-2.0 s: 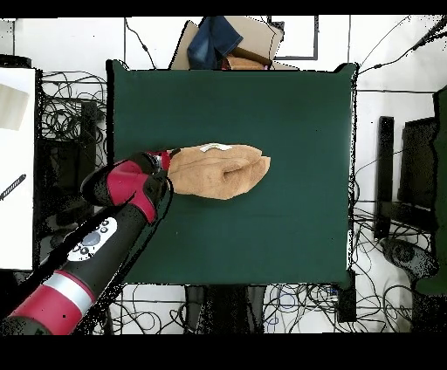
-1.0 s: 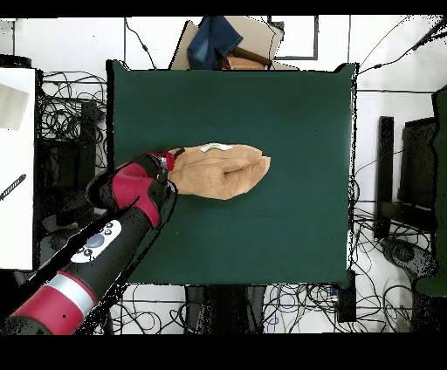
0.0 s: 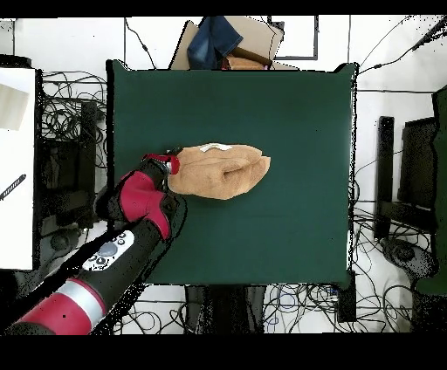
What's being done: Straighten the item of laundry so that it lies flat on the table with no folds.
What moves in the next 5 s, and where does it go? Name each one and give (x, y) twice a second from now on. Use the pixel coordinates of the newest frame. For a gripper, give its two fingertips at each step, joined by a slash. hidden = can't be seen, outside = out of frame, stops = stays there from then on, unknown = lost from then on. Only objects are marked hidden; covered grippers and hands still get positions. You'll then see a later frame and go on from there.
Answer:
gripper: (176, 146)/(178, 146) (180, 135)/(180, 135) (177, 139)/(177, 139) (168, 144)/(168, 144) (155, 152)/(167, 154) (152, 194)/(164, 196) (152, 197)/(164, 198) (154, 193)/(166, 194) (154, 190)/(165, 191) (155, 188)/(166, 189) (156, 185)/(167, 186)

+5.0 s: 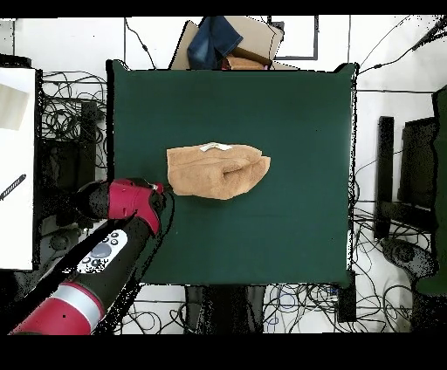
gripper: (156, 185)/(167, 186) (156, 185)/(167, 186) (156, 184)/(167, 185) (154, 175)/(166, 176) (150, 169)/(162, 170) (153, 169)/(164, 169) (159, 163)/(171, 164) (162, 163)/(174, 164) (158, 166)/(169, 167) (155, 171)/(166, 171) (155, 170)/(166, 170)

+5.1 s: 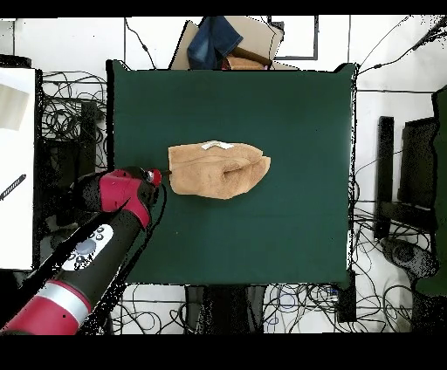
gripper: (155, 170)/(166, 170) (154, 167)/(165, 167) (152, 164)/(163, 164) (152, 163)/(163, 163) (153, 162)/(163, 161) (153, 159)/(163, 158) stops

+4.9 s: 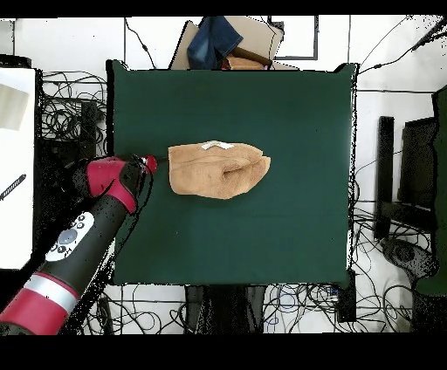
gripper: (153, 157)/(163, 157) (155, 158)/(165, 158) (159, 156)/(169, 156) (163, 149)/(173, 149) (163, 147)/(173, 147) stops

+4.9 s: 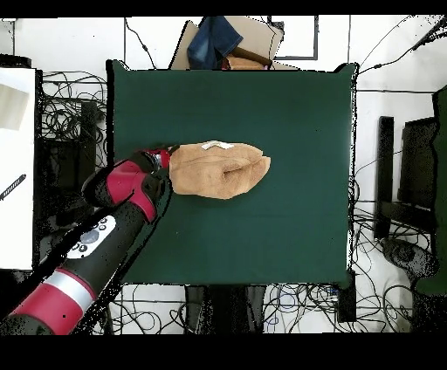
gripper: (164, 145)/(174, 144) (166, 151)/(176, 151) (166, 152)/(176, 151) (166, 138)/(176, 136) (167, 134)/(177, 133) (167, 137)/(177, 136) (166, 137)/(177, 137) (166, 137)/(177, 137) stops

